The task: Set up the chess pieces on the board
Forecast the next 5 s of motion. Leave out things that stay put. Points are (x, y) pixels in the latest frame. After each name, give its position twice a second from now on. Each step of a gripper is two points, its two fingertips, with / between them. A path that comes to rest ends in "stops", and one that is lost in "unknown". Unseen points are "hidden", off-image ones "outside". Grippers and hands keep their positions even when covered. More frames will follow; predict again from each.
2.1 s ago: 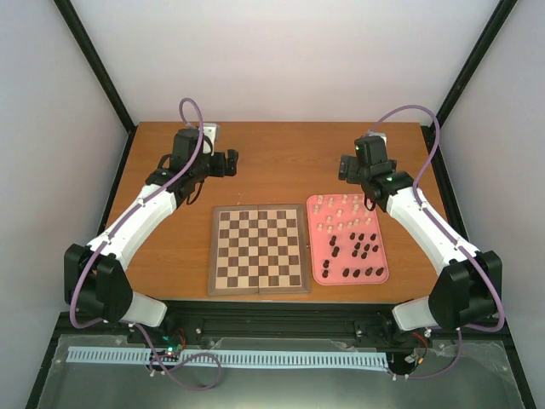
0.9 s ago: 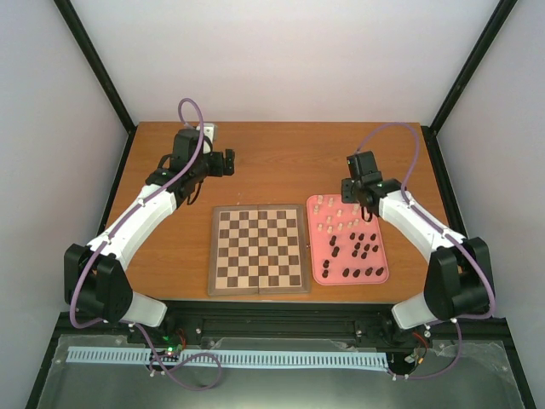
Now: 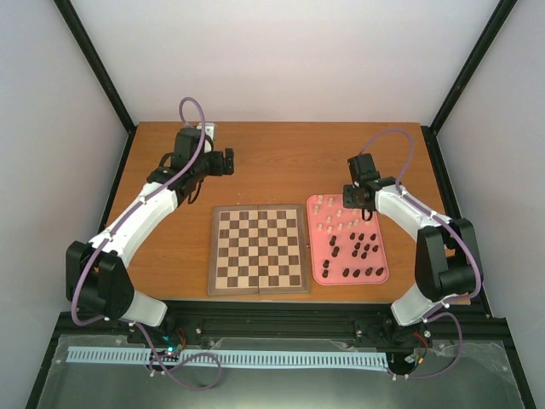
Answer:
robot's right gripper: (351, 199)/(362, 199) (339, 191)/(351, 190) (337, 181)/(349, 180) (339, 187)/(347, 187) (337, 189)/(349, 188) (341, 192)/(352, 192) (341, 196)/(350, 195) (340, 195)/(349, 194) (341, 195)/(348, 194) (344, 193)/(345, 193) (343, 192)/(350, 191)

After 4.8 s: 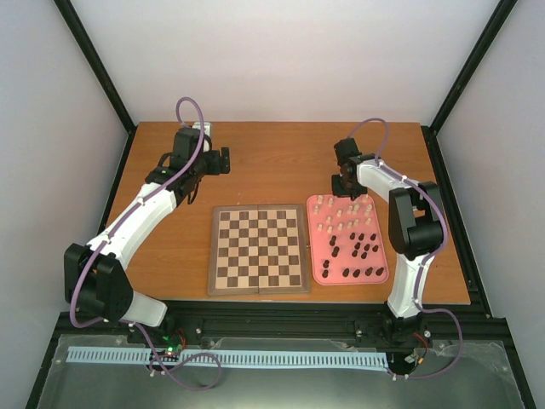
robot's right gripper: (342, 193)/(348, 193) (339, 187)/(347, 187) (333, 192)/(340, 191) (327, 195)/(337, 194) (325, 201)/(335, 200) (325, 201)/(334, 199) (325, 200)/(335, 199) (326, 191)/(340, 189) (338, 186)/(352, 186) (339, 187)/(351, 187) (345, 195)/(357, 195)

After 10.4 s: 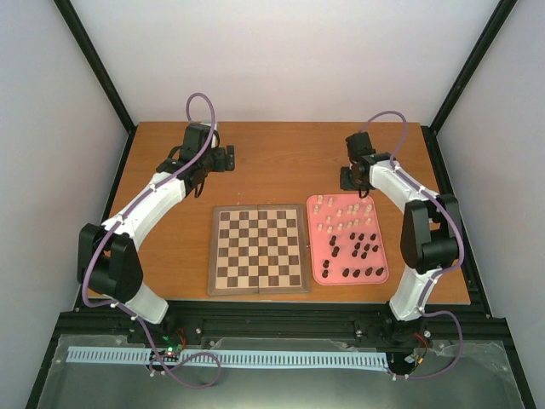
robot's right gripper: (351, 184)/(353, 184) (311, 173)/(314, 172) (290, 198)/(292, 197) (293, 212)/(295, 211) (289, 212)/(291, 211) (288, 213)/(292, 212) (280, 214)/(298, 206) (306, 179)/(326, 175) (350, 186)/(368, 186) (357, 190)/(373, 191) (358, 197)/(371, 198)

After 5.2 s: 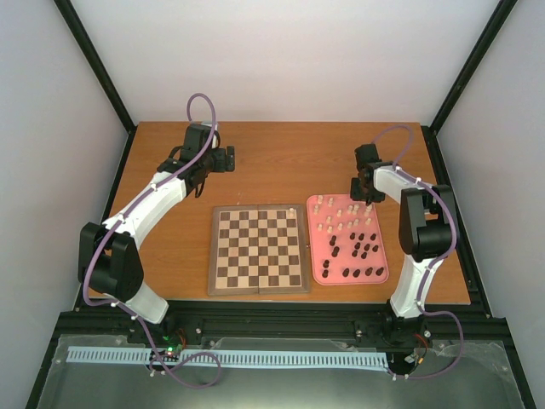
robot's right gripper: (359, 196)/(371, 197) (362, 195)/(367, 196) (362, 177)/(367, 178) (305, 189)/(310, 188) (294, 211)/(299, 210) (288, 220)/(293, 218) (288, 219)/(293, 217) (287, 218)/(291, 216) (287, 220)/(293, 217) (280, 222)/(296, 215) (317, 187)/(334, 185)

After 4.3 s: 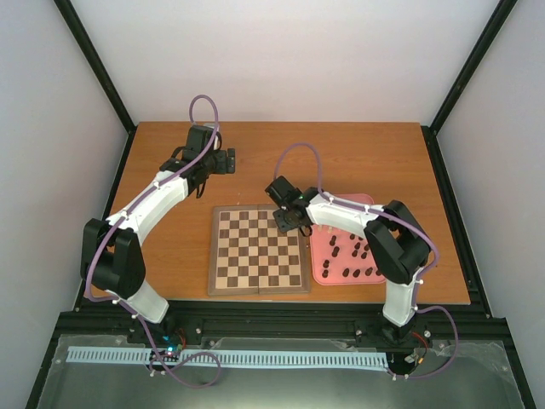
robot's right gripper: (282, 223)/(296, 217) (291, 202)/(308, 196) (350, 188)/(366, 188) (337, 193)/(349, 193) (327, 196)/(339, 195) (327, 198)/(336, 197) (328, 200)/(334, 199) (331, 194)/(334, 194) (302, 195)/(306, 194) (294, 222)/(298, 220) (290, 227)/(294, 226)

